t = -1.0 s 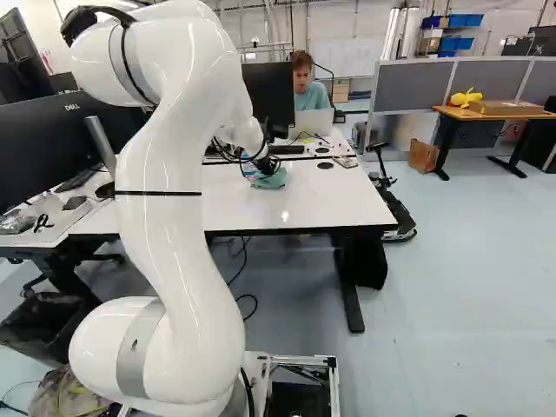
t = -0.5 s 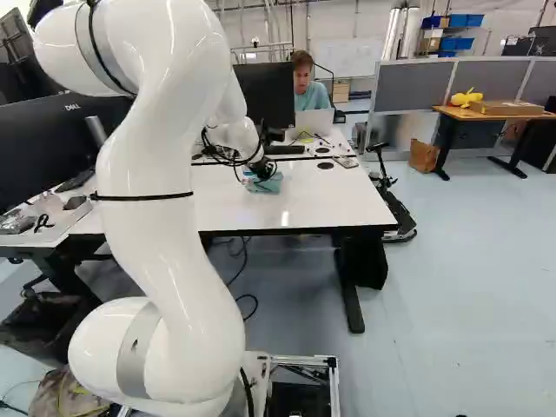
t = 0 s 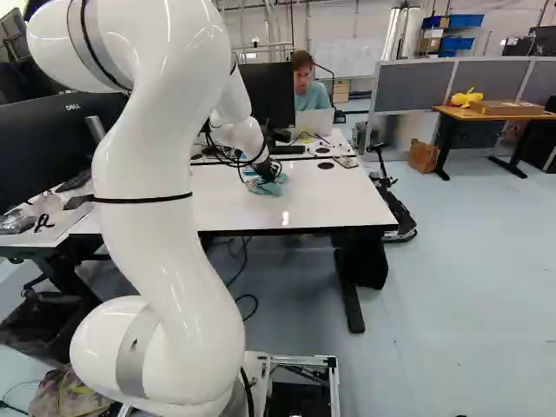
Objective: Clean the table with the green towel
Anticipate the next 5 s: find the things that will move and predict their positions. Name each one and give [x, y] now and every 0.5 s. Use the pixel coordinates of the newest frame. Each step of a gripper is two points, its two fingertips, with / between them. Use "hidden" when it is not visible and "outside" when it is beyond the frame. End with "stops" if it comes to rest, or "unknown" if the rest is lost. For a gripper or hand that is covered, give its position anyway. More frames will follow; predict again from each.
green towel: [268, 184] [261, 186] [252, 188] [247, 190] [246, 191] [253, 194] [260, 196] [264, 198] [267, 200] stops
robot's right gripper: [273, 183]/[275, 184] [264, 178]/[267, 179] [253, 180]/[255, 180] [247, 184]/[250, 184] [247, 181]/[249, 182] [253, 180]/[255, 181] [264, 183]/[267, 184] [275, 188]/[278, 188] [268, 185]/[286, 191] [255, 182]/[288, 192] [241, 183]/[274, 192]

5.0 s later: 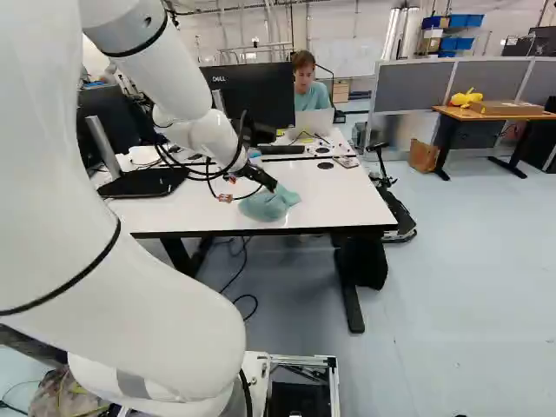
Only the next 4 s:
robot's right gripper: [241, 183]/[274, 192] [232, 184]/[266, 192] [233, 185]/[268, 192] [236, 187]/[271, 193] [240, 190]/[275, 195] [242, 194]/[278, 197] [240, 197]/[278, 198] stops

